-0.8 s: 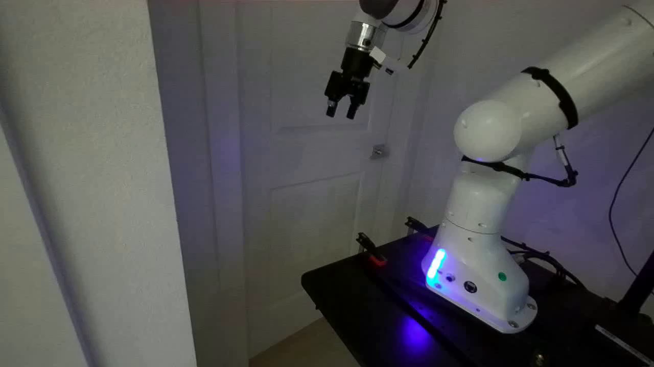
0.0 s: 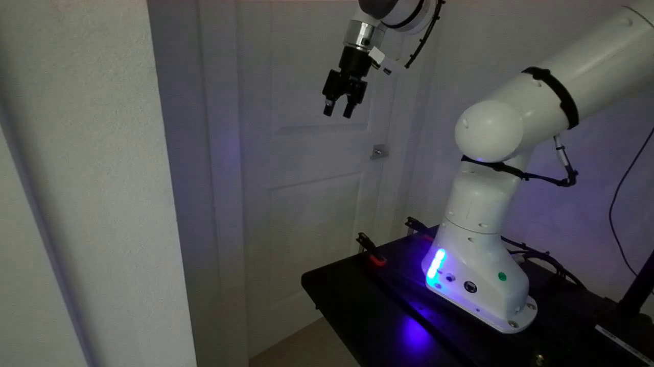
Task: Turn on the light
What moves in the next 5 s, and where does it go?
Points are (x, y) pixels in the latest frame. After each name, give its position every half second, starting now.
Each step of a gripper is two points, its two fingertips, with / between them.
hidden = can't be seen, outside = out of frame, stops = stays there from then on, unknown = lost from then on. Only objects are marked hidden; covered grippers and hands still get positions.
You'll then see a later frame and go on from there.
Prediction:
gripper: (344, 117)/(327, 115) (313, 109)/(297, 107) (273, 92)/(256, 90) (248, 98)/(230, 97) (223, 104)/(213, 104) (210, 83)/(210, 83) (195, 79)/(195, 79) (181, 89)/(181, 89) (166, 90)/(166, 90) (152, 98)/(151, 98) (148, 100)/(148, 100)

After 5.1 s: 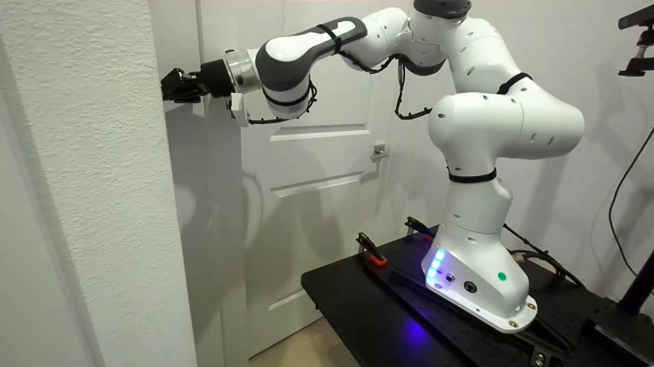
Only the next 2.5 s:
gripper: (147, 98)/(147, 98) (156, 123)/(155, 123) (185, 148)/(185, 148) (221, 155)/(219, 157) (240, 148)/(232, 156) (247, 146)/(238, 154)

